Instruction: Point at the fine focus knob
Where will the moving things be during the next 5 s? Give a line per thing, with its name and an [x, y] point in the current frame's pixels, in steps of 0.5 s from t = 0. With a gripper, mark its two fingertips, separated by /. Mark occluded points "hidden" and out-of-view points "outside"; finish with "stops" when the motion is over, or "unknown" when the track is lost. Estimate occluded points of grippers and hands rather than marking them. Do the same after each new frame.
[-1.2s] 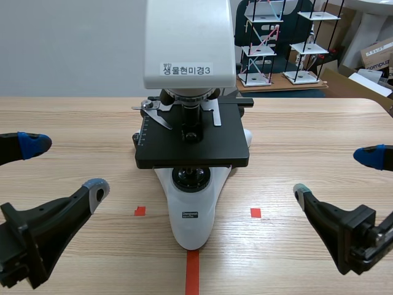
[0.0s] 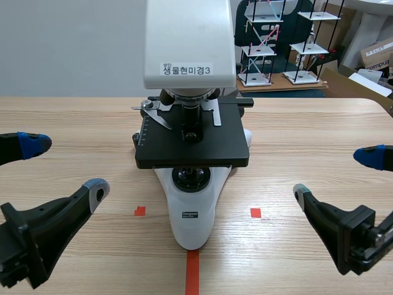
robot's right gripper: [309, 190]/[366, 157] [310, 190]/[366, 158] [352, 186]/[353, 185] [370, 158]/[370, 158] [321, 122]/[321, 121] [295, 115]/[295, 115] stops

